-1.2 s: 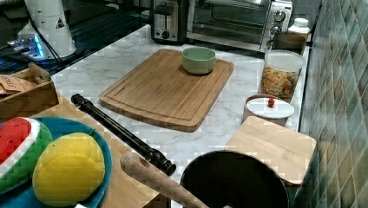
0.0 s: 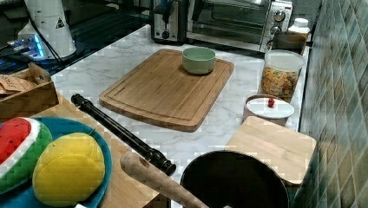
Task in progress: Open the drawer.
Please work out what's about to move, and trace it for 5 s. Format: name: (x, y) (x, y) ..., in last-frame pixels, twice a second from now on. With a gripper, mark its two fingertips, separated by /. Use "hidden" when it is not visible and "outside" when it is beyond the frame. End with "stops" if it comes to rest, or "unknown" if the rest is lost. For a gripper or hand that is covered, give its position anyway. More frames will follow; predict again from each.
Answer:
black robot gripper: (166, 24)/(195, 21) (139, 47)/(176, 43) (113, 69)/(158, 66) (109, 84)/(152, 79) (119, 94)/(156, 87) (115, 103)/(153, 95) (110, 111)/(150, 104) (106, 119)/(147, 114) (104, 127)/(141, 129) (104, 132)/(137, 138) (108, 134)/(140, 138)

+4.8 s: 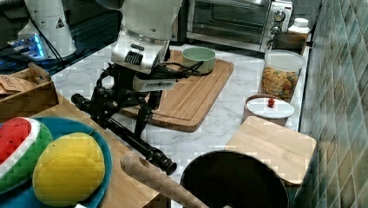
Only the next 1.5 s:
wooden drawer with black handle: (118, 136) (125, 132) (135, 127) (146, 121)
black robot gripper: (104, 135)/(136, 141) (114, 131)/(147, 134) (131, 122)/(163, 124) (151, 107)/(182, 110)

